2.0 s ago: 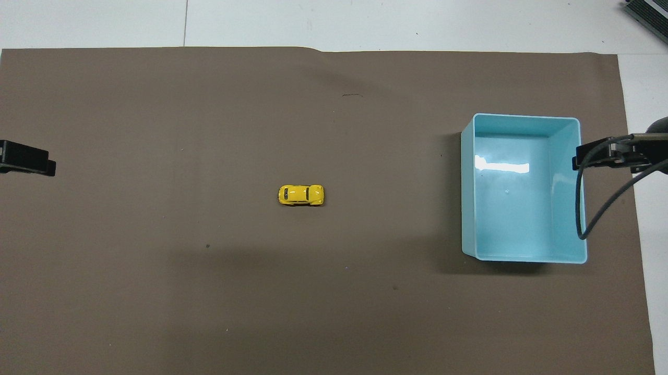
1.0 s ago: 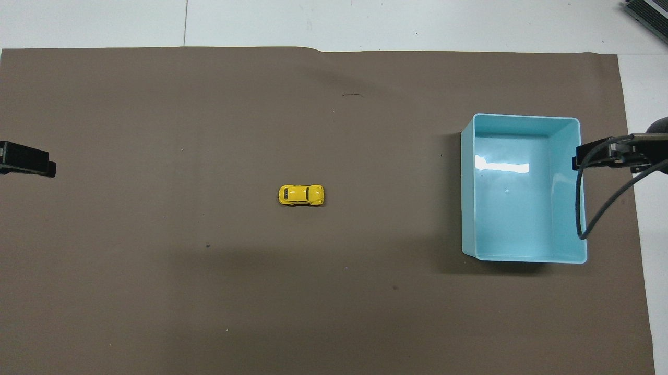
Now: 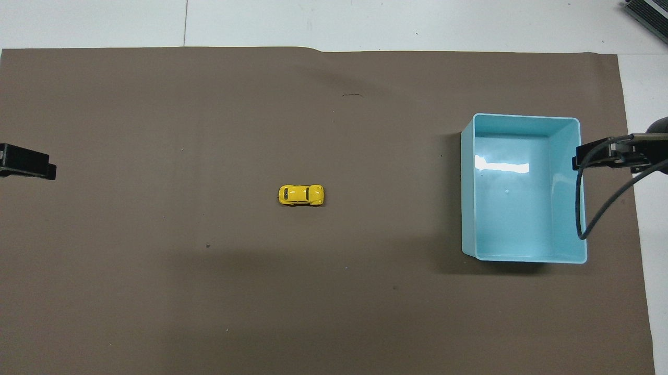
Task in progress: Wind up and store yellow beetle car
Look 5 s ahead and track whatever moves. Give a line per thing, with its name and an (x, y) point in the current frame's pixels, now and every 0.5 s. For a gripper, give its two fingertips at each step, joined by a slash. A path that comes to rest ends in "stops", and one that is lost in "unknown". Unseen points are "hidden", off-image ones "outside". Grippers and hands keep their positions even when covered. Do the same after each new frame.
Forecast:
robot's left gripper: (47, 171)/outside (50, 172)/outside (67, 166)/(7, 186) (80, 163)/(27, 197) (86, 147)/(51, 195) (103, 139)/(82, 191) (143, 135)/(131, 187) (181, 132)/(182, 183) (221, 139)/(226, 186) (270, 154)/(276, 194) (286, 164)/(295, 202)

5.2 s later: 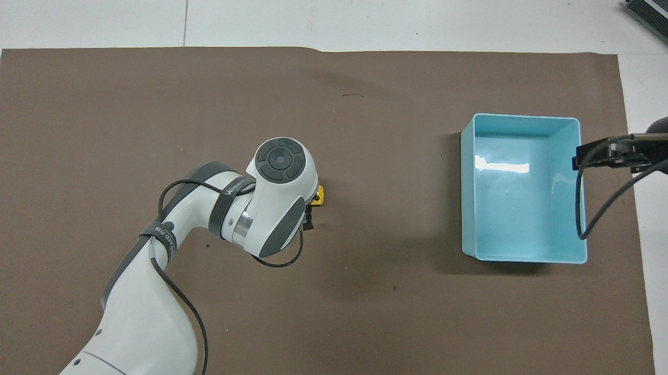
yellow beetle toy car: (302, 195) (302, 195) (303, 197) (301, 197) (290, 198) (271, 199) (258, 199) (254, 199) (285, 198) (386, 191) (418, 189)
robot's left gripper: (294, 176)/(301, 212) (299, 181)/(306, 215) (302, 188)/(305, 204) (302, 189)/(304, 205) (291, 190)/(293, 205) (272, 190)/(273, 205) (256, 190)/(257, 205) (252, 189)/(252, 205) (241, 183)/(242, 215) (235, 176)/(237, 211) (235, 176)/(237, 211)

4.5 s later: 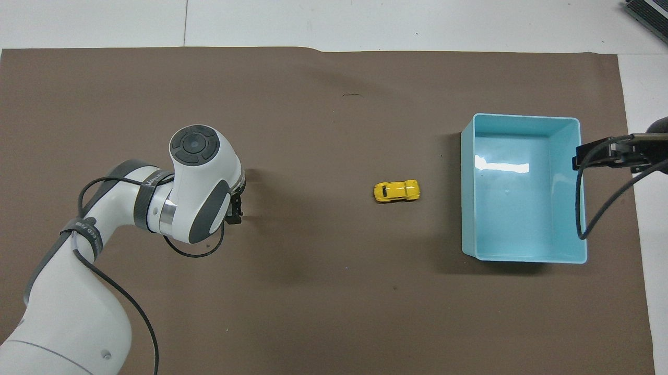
yellow beetle toy car: (397, 191) (419, 189) (438, 187) stops
robot's left gripper: (235, 176)/(237, 211) (235, 176)/(237, 211) (236, 165)/(238, 201) (222, 145)/(226, 183) (214, 133)/(214, 174) (196, 135)/(185, 178) (199, 151)/(170, 187) (191, 168)/(150, 193) (158, 182)/(111, 199) (134, 191)/(84, 199) (107, 195)/(55, 193)
robot's right gripper: (632, 166)/(578, 164) (632, 166)/(578, 164) (632, 166)/(577, 164) (629, 166)/(574, 163) (593, 173)/(540, 159) (569, 185)/(522, 153) (543, 198)/(510, 154) (513, 189)/(497, 140) (494, 189)/(484, 143) (470, 190)/(466, 150) (440, 194)/(438, 157)

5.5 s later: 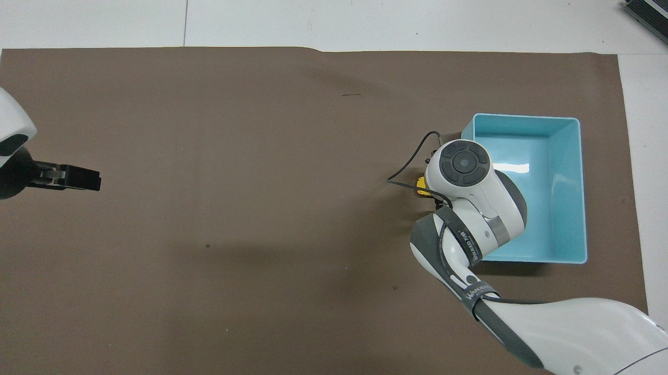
yellow beetle toy car: (438, 187) (438, 188) (433, 187) (427, 182) (428, 177) (434, 174) (448, 172) (465, 169) (484, 166) (510, 161) (538, 160)
robot's left gripper: (95, 182)/(38, 178) (93, 183)/(36, 183) (93, 184)/(36, 183) (87, 183)/(30, 183) (82, 184)/(24, 185) (80, 185)/(22, 187) (87, 187)/(30, 184) (96, 186)/(39, 185) stops
robot's right gripper: (441, 205)/(437, 169) (443, 205)/(441, 176) (436, 196)/(434, 178) (430, 192)/(429, 173) (431, 185)/(430, 165) (438, 187)/(436, 165) (450, 186)/(444, 163) (463, 183)/(451, 161) (492, 174)/(475, 155) (520, 167)/(500, 151) (546, 163)/(522, 153)

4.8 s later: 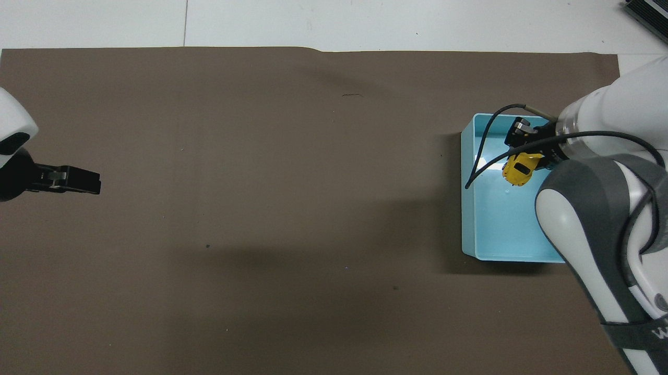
yellow beetle toy car: (526, 159) (558, 161) (557, 169) (548, 173) (537, 183) (527, 188) (519, 191) (510, 196) (506, 203) stops
robot's right gripper: (534, 164)/(512, 151) (569, 160)/(543, 156) (573, 165)/(547, 165) (561, 168)/(537, 168) (547, 180)/(525, 180) (537, 185)/(516, 186) (530, 186)/(510, 187) (518, 195)/(499, 195) (515, 200)/(496, 200) (526, 198)/(490, 199) (549, 177)/(509, 179)

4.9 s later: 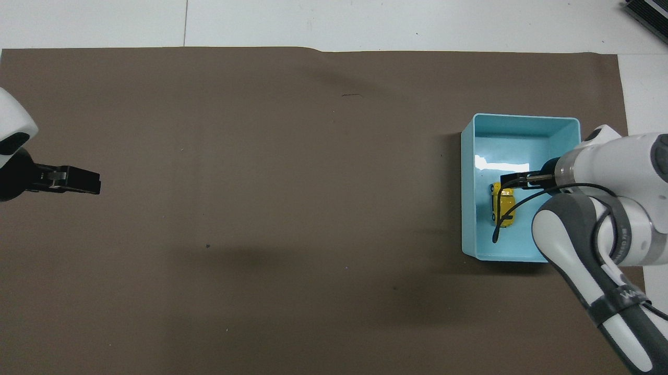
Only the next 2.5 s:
robot's right gripper: (544, 182)/(505, 183) (569, 170)/(524, 170) (571, 172)/(524, 169) (583, 173)/(533, 169) (615, 178)/(560, 175) (625, 181)/(567, 178)

